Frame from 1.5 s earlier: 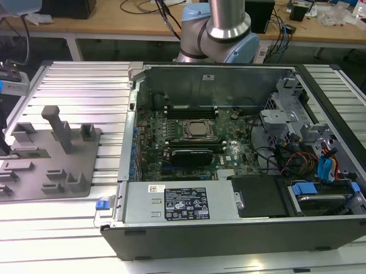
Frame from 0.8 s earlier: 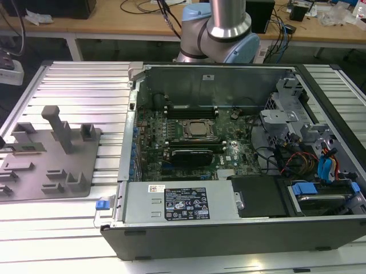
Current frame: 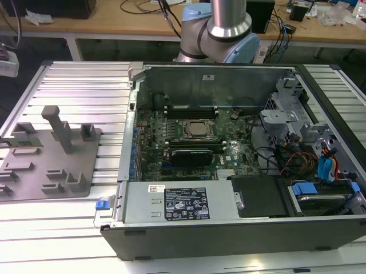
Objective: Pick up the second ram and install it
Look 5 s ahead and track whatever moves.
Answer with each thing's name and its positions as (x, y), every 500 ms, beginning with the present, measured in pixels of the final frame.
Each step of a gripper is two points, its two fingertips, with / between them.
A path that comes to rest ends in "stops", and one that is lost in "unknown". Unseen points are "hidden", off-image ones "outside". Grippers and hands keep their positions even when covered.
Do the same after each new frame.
green RAM stick: (18, 143) (16, 136) (14, 129) (13, 123) (11, 116) (9, 108) (6, 99) (5, 94) (6, 92) (10, 91) (17, 91)

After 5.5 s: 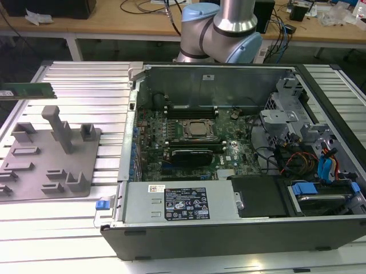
green RAM stick: (26, 91) (31, 91) (37, 92) (45, 92) (65, 91) (78, 92) (88, 92) (97, 92) (109, 92) (126, 92) (147, 92)
gripper: (4, 97)/(4, 97) (20, 97)/(20, 97) (33, 97)/(33, 97) (44, 97)/(44, 97) (59, 97)/(59, 97) (76, 97)/(76, 97) (84, 97)/(84, 97) (92, 97)/(92, 97) (104, 97)/(104, 97) (123, 97)/(123, 97) (142, 97)/(142, 97)

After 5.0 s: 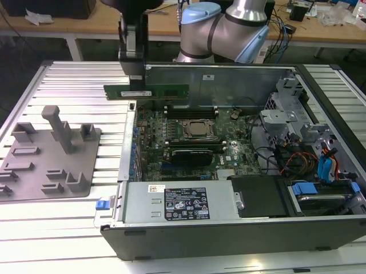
green RAM stick: (147, 92) (163, 93) (177, 96) (187, 99) (191, 103) (196, 105) (200, 106) (203, 108) (202, 111) (201, 114) (199, 117)
gripper: (142, 97)/(142, 97) (156, 98)/(156, 98) (174, 102)/(174, 102) (179, 103)/(179, 103) (183, 108)/(183, 108) (188, 109)/(188, 109) (193, 111)/(193, 111) (195, 112)/(195, 112) (194, 113)/(194, 113) (194, 117)/(194, 117) (193, 120)/(193, 120)

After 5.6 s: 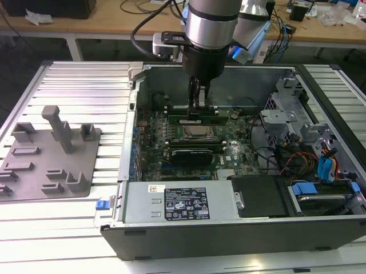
green RAM stick: (198, 120) (198, 121) (198, 122) (198, 123) (198, 124) (197, 125) (197, 127) (197, 128) (197, 130) (196, 134) (196, 135)
gripper: (191, 124)/(191, 124) (191, 125)/(191, 125) (191, 126)/(191, 126) (190, 127)/(190, 127) (190, 129)/(190, 129) (190, 129)/(190, 129) (190, 131)/(190, 131) (190, 132)/(190, 132) (189, 135)/(189, 135) (189, 138)/(189, 138) (189, 139)/(189, 139)

